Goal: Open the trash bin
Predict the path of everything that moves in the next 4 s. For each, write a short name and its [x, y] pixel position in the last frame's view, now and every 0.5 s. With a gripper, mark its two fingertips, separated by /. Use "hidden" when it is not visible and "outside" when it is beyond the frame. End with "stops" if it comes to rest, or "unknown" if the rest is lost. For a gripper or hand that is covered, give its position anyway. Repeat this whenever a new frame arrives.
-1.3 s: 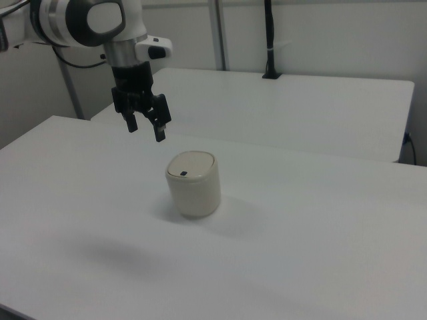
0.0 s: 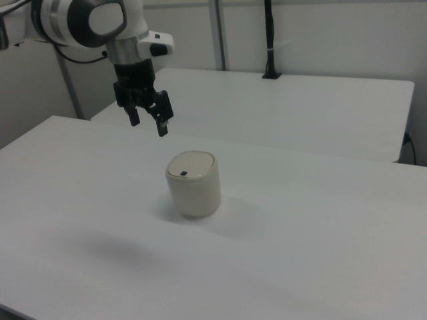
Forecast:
gripper: [164, 134]/[138, 125] [160, 134]/[149, 130] [175, 133]/[173, 133] [183, 141]/[182, 141] [183, 151]/[182, 150] [179, 167]/[178, 166] [179, 169]/[178, 169] [179, 169]/[178, 169] [175, 168]/[174, 167]

